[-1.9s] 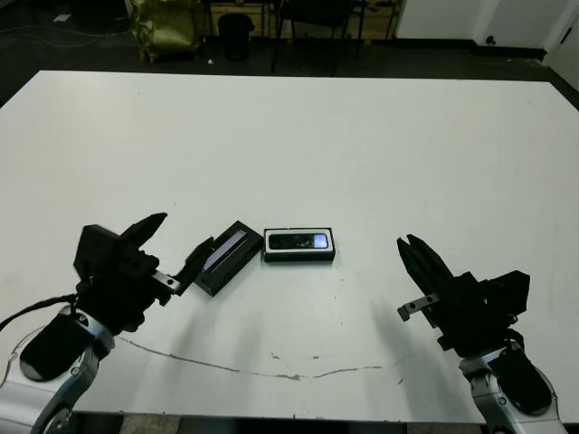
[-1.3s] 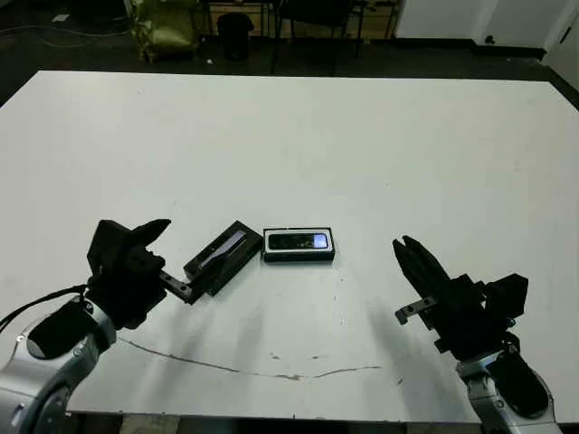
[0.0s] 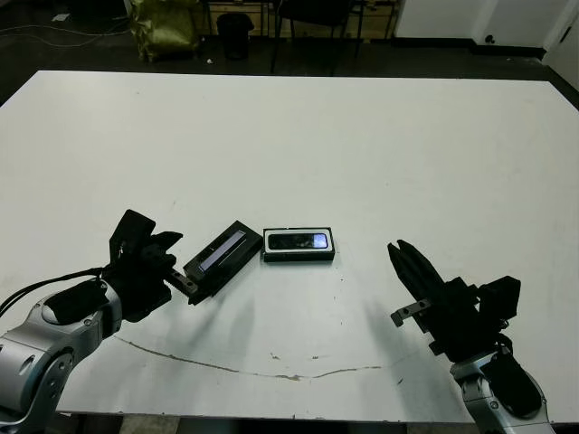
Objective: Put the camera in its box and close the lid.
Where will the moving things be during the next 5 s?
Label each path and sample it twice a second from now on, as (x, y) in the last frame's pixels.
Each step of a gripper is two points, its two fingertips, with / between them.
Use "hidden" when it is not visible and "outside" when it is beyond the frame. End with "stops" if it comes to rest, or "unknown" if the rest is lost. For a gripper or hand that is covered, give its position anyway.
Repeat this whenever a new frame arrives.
black box lid: (223, 258) (223, 258) (223, 258) (223, 258) (223, 258) (223, 258) (225, 259) (220, 253) (209, 242) (229, 210) (256, 172)
left gripper: (183, 235)/(228, 270) (183, 237)/(232, 271) (182, 239)/(233, 272) (186, 244)/(235, 276) (188, 248)/(236, 280) (193, 251)/(239, 280) (200, 257)/(237, 286) (196, 253)/(225, 283) (186, 241)/(209, 271) (203, 203)/(221, 239) (228, 159)/(240, 203)

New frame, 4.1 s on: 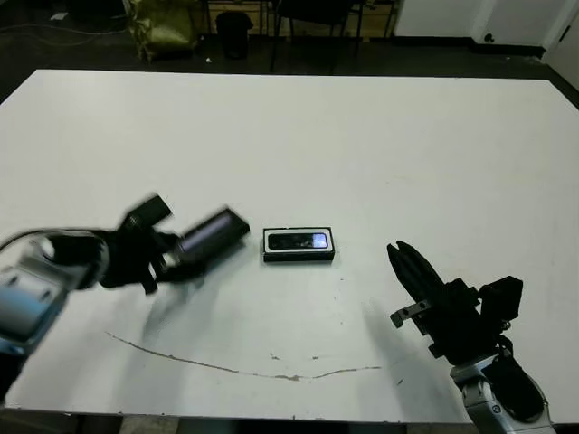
black box lid: (207, 240) (234, 202) (261, 165) (278, 190) (294, 215) (304, 225) (310, 220) (313, 219) (315, 227) (313, 230) (311, 232)
left gripper: (184, 239)/(206, 269) (208, 194)/(225, 232) (233, 150)/(244, 195) (253, 175)/(263, 215) (274, 199)/(282, 234) (284, 209)/(290, 242) (290, 205)/(294, 237) (293, 203)/(296, 236) (295, 210)/(294, 244) (294, 213)/(292, 247) (293, 215)/(290, 249)
right gripper: (388, 244)/(398, 241) (386, 244)/(396, 241) (385, 244)/(394, 241) (395, 242)/(405, 239) (405, 240)/(416, 237) (409, 240)/(419, 238) (407, 243)/(418, 241) (406, 246)/(417, 243) stops

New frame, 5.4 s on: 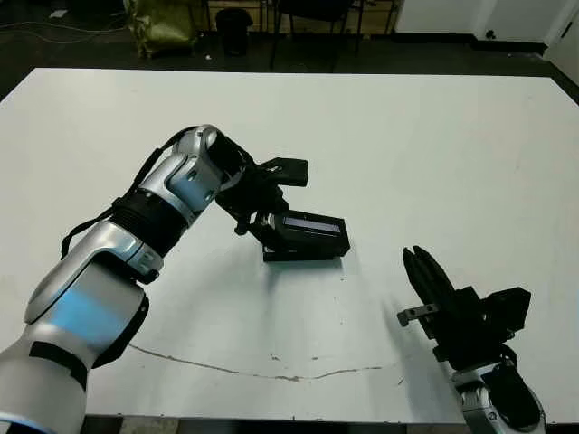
black box lid: (311, 233) (307, 235) (302, 237) (299, 239) (297, 241) stops
left gripper: (293, 216)/(290, 250) (288, 217)/(285, 251) (283, 219)/(279, 252) (278, 221)/(275, 255) (275, 224)/(274, 260) (273, 226)/(274, 264) (258, 227)/(258, 267) (218, 227)/(219, 271) (179, 228)/(180, 275) (190, 209)/(191, 245) (233, 179)/(238, 193)

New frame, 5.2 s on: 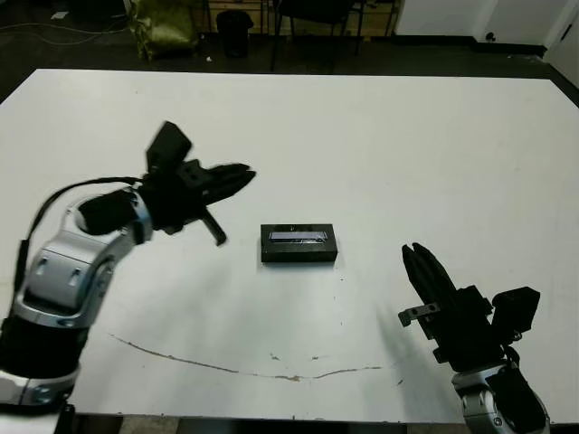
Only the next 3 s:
left gripper: (250, 166)/(256, 173) (295, 183)/(301, 186) (305, 215)/(310, 218) (302, 217)/(308, 220) (275, 209)/(282, 212) (199, 164)/(205, 165) (136, 197)/(143, 196)
right gripper: (404, 245)/(414, 242) (403, 245)/(413, 243) (402, 246)/(413, 243) (400, 246)/(411, 243) (404, 244)/(415, 242) (424, 232)/(435, 230) (436, 218)/(447, 217)

